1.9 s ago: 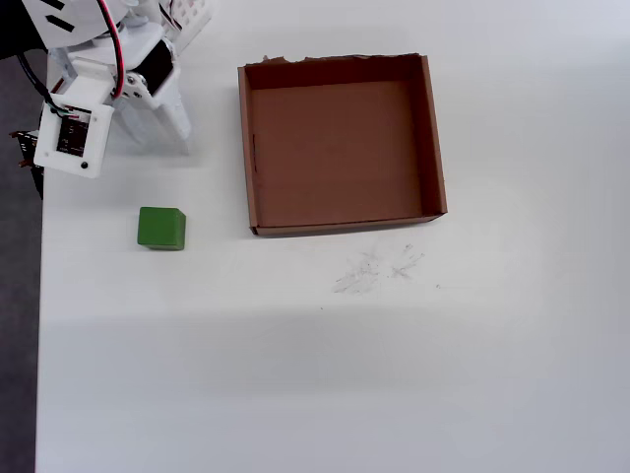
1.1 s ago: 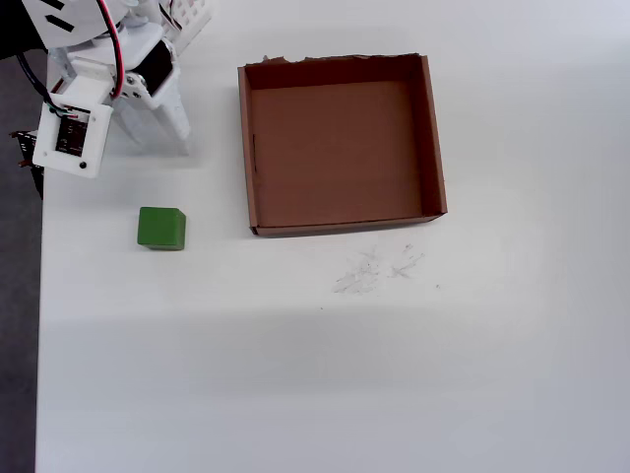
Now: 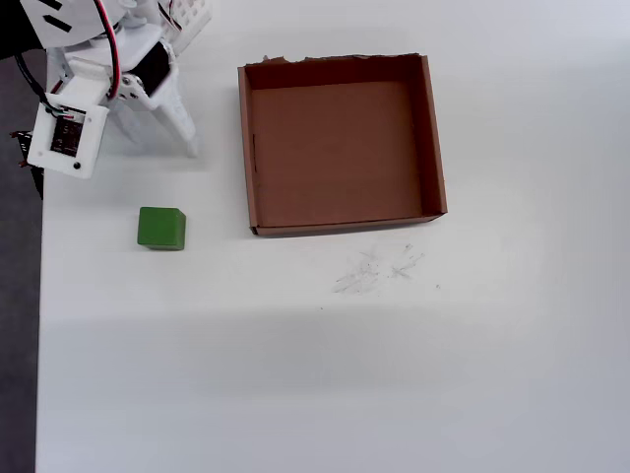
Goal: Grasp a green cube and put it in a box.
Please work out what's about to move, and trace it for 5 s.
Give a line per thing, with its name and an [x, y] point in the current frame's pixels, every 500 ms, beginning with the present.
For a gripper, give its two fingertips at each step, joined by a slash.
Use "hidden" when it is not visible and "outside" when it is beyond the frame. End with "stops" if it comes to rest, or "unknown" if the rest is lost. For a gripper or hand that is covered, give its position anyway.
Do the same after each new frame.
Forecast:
green cube: [161, 229] [161, 229] [161, 229] [161, 229] [161, 229] [161, 229] [161, 229] [161, 224] [158, 223] [197, 192] [285, 162]
gripper: [140, 143]/[164, 150] [123, 174]/[165, 181] [99, 210]/[152, 213] [119, 252]/[171, 253] [133, 262]/[178, 262] [141, 264]/[175, 263] [148, 265]/[165, 264] [149, 254]/[162, 254] [142, 253]/[156, 253] [180, 214]/[195, 213] [258, 180]/[273, 179]

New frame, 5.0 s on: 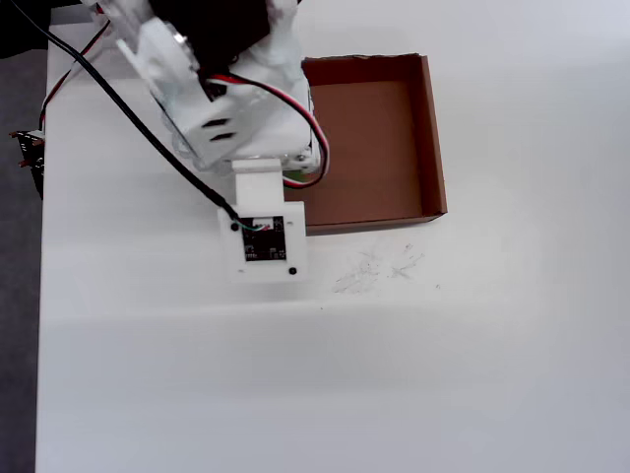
green cube: [285, 162] [296, 160] [307, 157] stops
gripper: [258, 180]/[273, 179] [299, 165]/[312, 163] [293, 163]/[314, 161] [278, 171]/[313, 170] [159, 198]/[188, 198] [130, 161]/[149, 162] [134, 152]/[151, 152] [132, 145]/[147, 145] stops

